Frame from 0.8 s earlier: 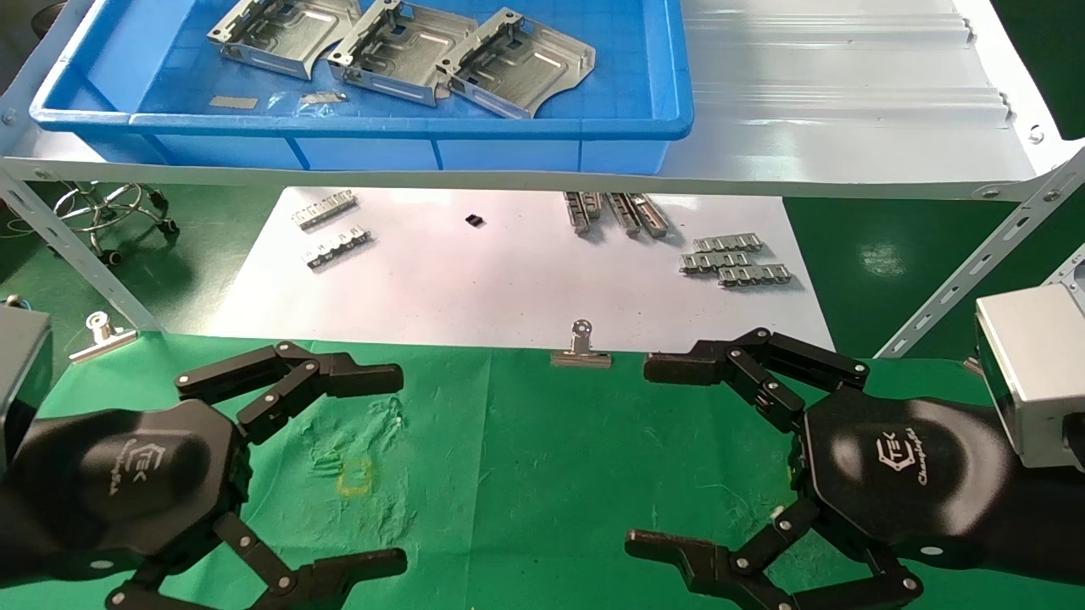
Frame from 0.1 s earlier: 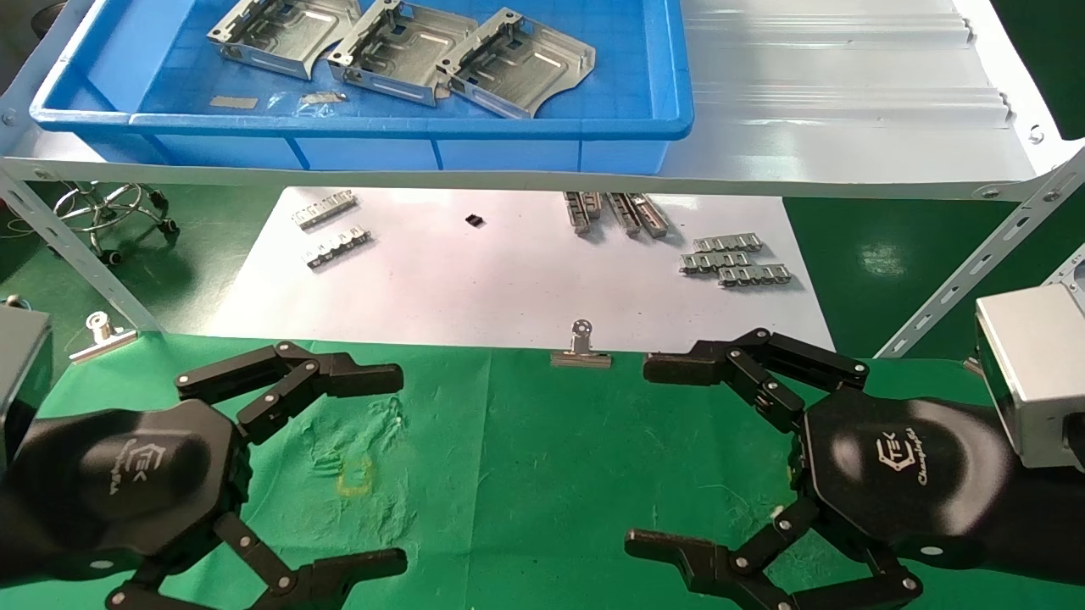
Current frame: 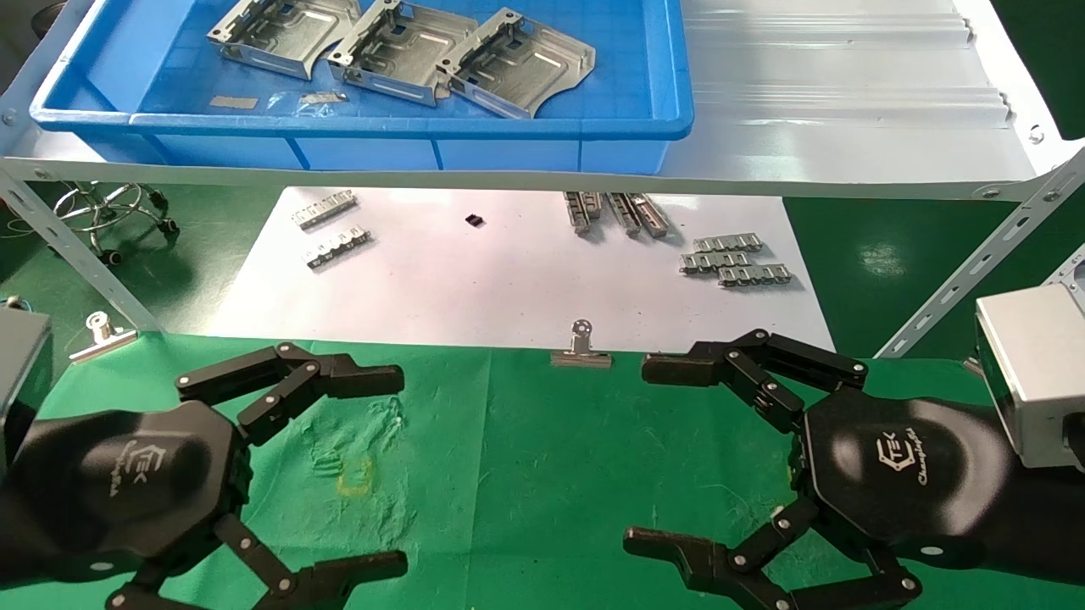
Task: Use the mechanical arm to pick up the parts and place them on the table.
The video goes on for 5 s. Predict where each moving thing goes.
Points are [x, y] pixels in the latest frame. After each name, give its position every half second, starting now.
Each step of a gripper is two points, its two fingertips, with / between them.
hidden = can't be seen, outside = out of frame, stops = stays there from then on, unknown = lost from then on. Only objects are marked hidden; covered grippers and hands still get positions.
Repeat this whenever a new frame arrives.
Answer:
silver metal bracket: [404, 51] [404, 51] [404, 51] [404, 51] [404, 51] [391, 36] [375, 17] [360, 1] [365, 52] [373, 251] [354, 448]
robot's left gripper: [377, 531]/[377, 389] [438, 270]/[402, 183] [420, 81]/[366, 28] [405, 46]/[348, 4] [403, 56]/[348, 16] [390, 61]/[352, 32] [373, 40]/[357, 29] outside outside [360, 229]/[358, 214] [347, 410]/[347, 397]
robot's right gripper: [582, 549]/[594, 383] [571, 529]/[583, 395] [559, 489]/[566, 424] [557, 464]/[559, 446] stops

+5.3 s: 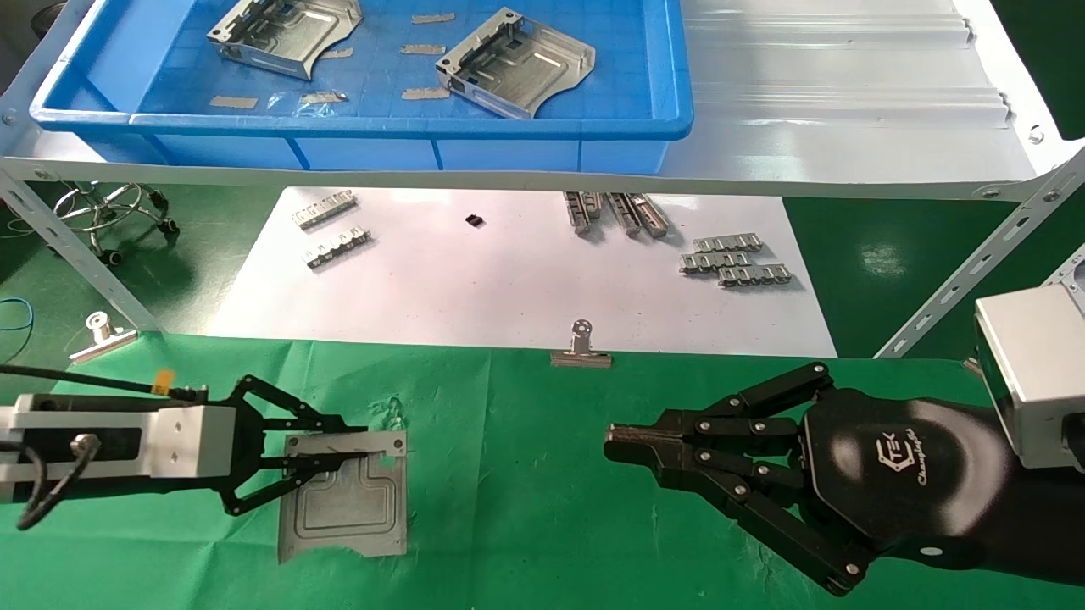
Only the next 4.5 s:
robot's left gripper: [345, 455]/[346, 443] [346, 469]/[348, 458] [346, 462]/[349, 448] [348, 519]/[355, 473] [355, 539]/[363, 449] [365, 538]/[369, 426] [371, 543]/[372, 416] [366, 567]/[372, 419] stops
robot's right gripper: [557, 459]/[558, 451] [557, 459]/[558, 451] [557, 459]/[558, 451] [557, 459]/[558, 451] [557, 464]/[559, 446] [559, 494]/[567, 421] [572, 532]/[584, 394] [582, 549]/[594, 383] stops

